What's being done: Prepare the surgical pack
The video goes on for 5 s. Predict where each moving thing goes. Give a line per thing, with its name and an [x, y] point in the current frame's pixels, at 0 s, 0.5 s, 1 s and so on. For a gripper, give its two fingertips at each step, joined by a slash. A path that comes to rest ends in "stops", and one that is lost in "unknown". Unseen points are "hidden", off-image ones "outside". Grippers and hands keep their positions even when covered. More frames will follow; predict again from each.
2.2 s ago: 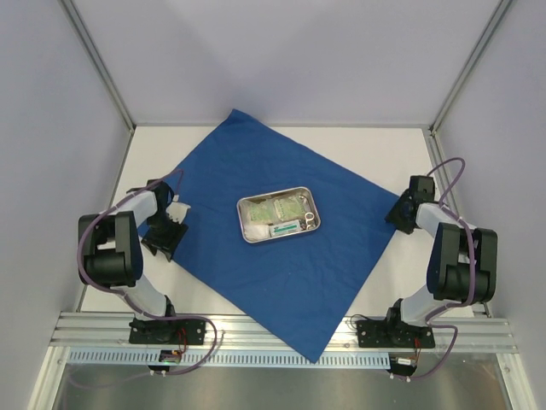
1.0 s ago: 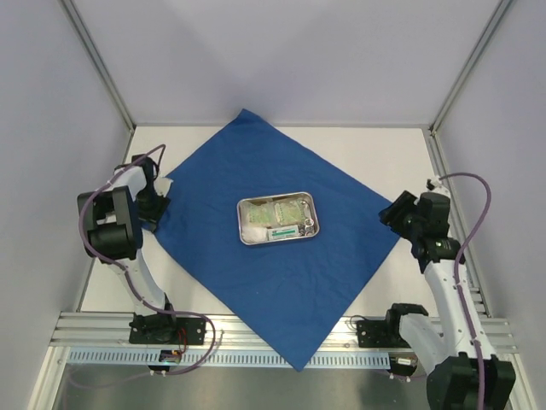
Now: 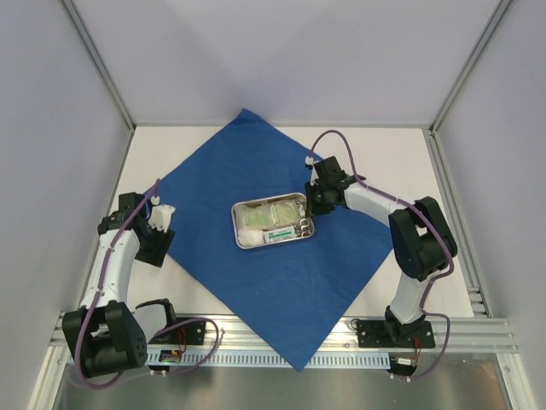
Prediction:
blue surgical drape: [273, 231] [273, 231] [273, 231] [273, 231] [273, 231] [273, 231] [272, 228] [267, 215] [265, 206] [264, 200] [264, 197]
metal tray of supplies: [272, 220] [269, 232] [269, 232] [269, 232] [269, 232] [269, 232] [269, 232] [269, 232] hidden hidden hidden
robot's left gripper: [146, 260]/[162, 265] [146, 261]/[162, 266] [141, 265]/[158, 270] [131, 264]/[151, 270] [132, 269]/[152, 274] [134, 269]/[153, 274] [135, 269]/[154, 274] [138, 261]/[157, 266] [151, 233]/[167, 239] [171, 219]/[185, 225] [183, 217]/[195, 224]
robot's right gripper: [306, 215]/[307, 215] [301, 223]/[306, 222] [294, 246]/[314, 235] [302, 369]/[306, 342] [296, 379]/[299, 356] [297, 358]/[297, 358] [289, 320]/[289, 320] [265, 240]/[265, 240] [260, 184]/[260, 184] [265, 171]/[265, 171] [262, 167]/[263, 167]

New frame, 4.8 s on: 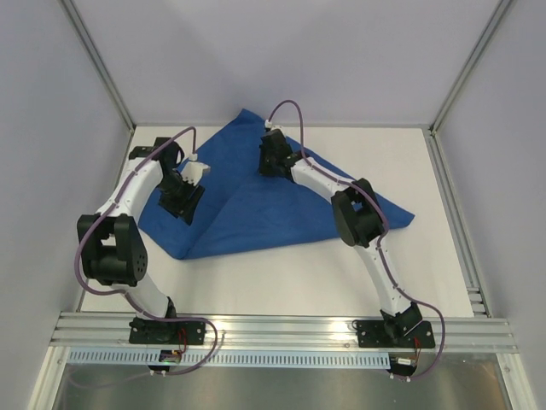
robot's left gripper: [179, 216]/[192, 223] [188, 219]/[200, 227] [201, 225]/[209, 231] [217, 239]/[220, 242] [215, 239]/[219, 242] [208, 243]/[213, 247] [203, 250]/[208, 254] [198, 245]/[203, 249] [149, 221]/[165, 223] [124, 215]/[146, 213] [127, 217]/[144, 214]
robot's right gripper: [263, 169]/[263, 169] [257, 161]/[275, 163] [296, 158]/[302, 158] [314, 211]/[314, 211] [318, 217]/[318, 217] [332, 216]/[332, 216] [352, 228]/[352, 228] [387, 226]/[387, 226] [350, 203]/[355, 204] [335, 211]/[341, 212] [335, 212]/[340, 213]

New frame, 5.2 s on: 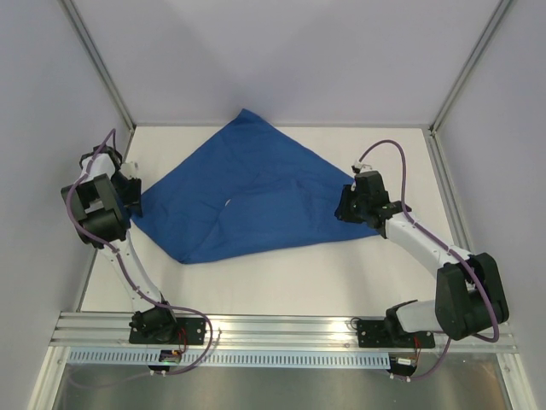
blue surgical drape: [264, 197] [265, 197] [268, 196] [280, 194] [291, 193] [293, 192] stops
robot's left gripper: [132, 217]/[142, 215] [141, 215]/[141, 215] [155, 194]/[155, 194] [205, 169]/[205, 169] [267, 159]/[267, 159] [302, 182]/[302, 182] [305, 183]/[311, 186] [308, 158]/[323, 169] [241, 171]/[251, 180] [240, 227]/[247, 237] [249, 229]/[254, 242]
robot's right gripper: [336, 213]/[341, 214] [336, 214]/[342, 215] [317, 217]/[321, 217] [310, 213]/[312, 213] [305, 213]/[306, 213] [305, 214]/[305, 214] [308, 214]/[310, 214] [323, 200]/[337, 204] [303, 188]/[321, 195] [307, 186]/[307, 186] [310, 182]/[310, 182]

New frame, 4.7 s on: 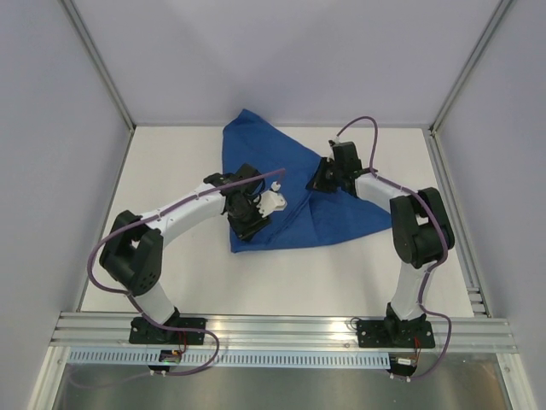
blue surgical drape: [295, 192] [296, 192] [298, 191] [298, 191] [298, 191] [298, 191] [298, 191] [292, 190] [279, 187] [271, 187] [268, 188]
robot's left gripper: [245, 230]/[250, 241] [250, 228]/[255, 243] [254, 227]/[259, 241] [256, 229]/[261, 244] [259, 216]/[265, 235] [229, 200]/[242, 214] [224, 204]/[237, 217] [216, 211]/[230, 222] [219, 218]/[231, 227] [222, 218]/[234, 226] [215, 213]/[228, 220]
robot's right gripper: [308, 186]/[308, 186] [309, 176]/[309, 176] [307, 169]/[307, 169] [314, 176]/[319, 178] [333, 167]/[349, 172] [395, 208]/[409, 220] [403, 215]/[405, 217] [389, 199]/[389, 199] [299, 179]/[299, 179] [246, 206]/[246, 206] [235, 222]/[235, 222]

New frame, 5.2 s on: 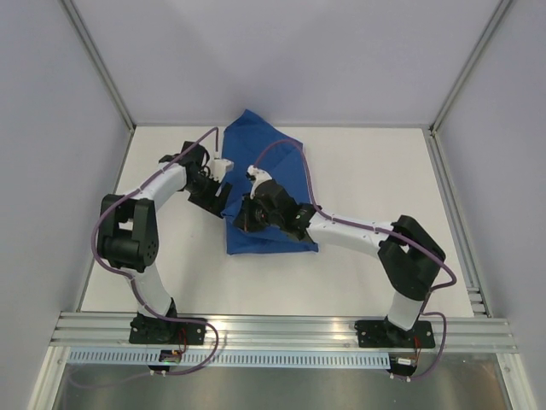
robot's left gripper: [210, 208]/[224, 216] [203, 206]/[220, 214] [213, 220]/[225, 226] [223, 230]/[223, 230] [223, 229]/[223, 229] [221, 235]/[221, 235] [219, 244]/[219, 244] [218, 244]/[219, 244] [211, 241]/[217, 244] [206, 207]/[221, 218] [218, 221]/[228, 227]
robot's right gripper: [234, 224]/[234, 224] [216, 241]/[226, 237] [233, 235]/[243, 227] [267, 246]/[272, 237] [273, 243]/[273, 243] [275, 244]/[275, 244] [272, 255]/[278, 243] [266, 237]/[267, 236] [270, 234]/[273, 231] [298, 195]/[313, 194] [293, 207]/[301, 207]

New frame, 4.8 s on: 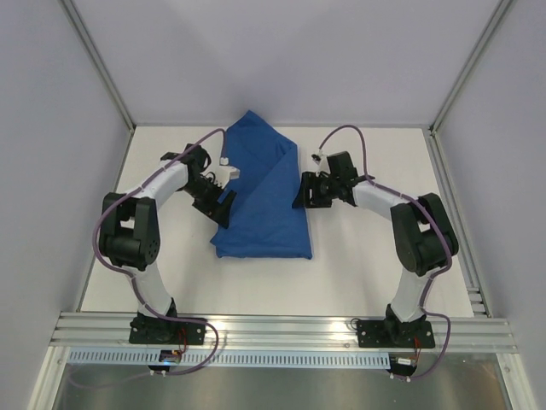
blue surgical drape: [261, 192] [261, 193] [262, 211] [261, 233] stops
robot's left gripper: [215, 217]/[228, 226] [224, 226]/[224, 226] [225, 250]/[225, 250] [215, 253]/[219, 262] [254, 223]/[257, 231] [259, 228]/[263, 233] [256, 231]/[260, 235] [254, 229]/[258, 234] [232, 205]/[237, 211] [221, 226]/[227, 229] [217, 207]/[229, 212]
robot's right gripper: [293, 205]/[305, 206] [296, 208]/[299, 209] [299, 230]/[303, 230] [305, 225]/[314, 225] [293, 210]/[293, 210] [287, 212]/[287, 212] [292, 195]/[292, 195] [295, 179]/[295, 179] [303, 184]/[303, 184] [295, 215]/[295, 215] [297, 192]/[307, 194]

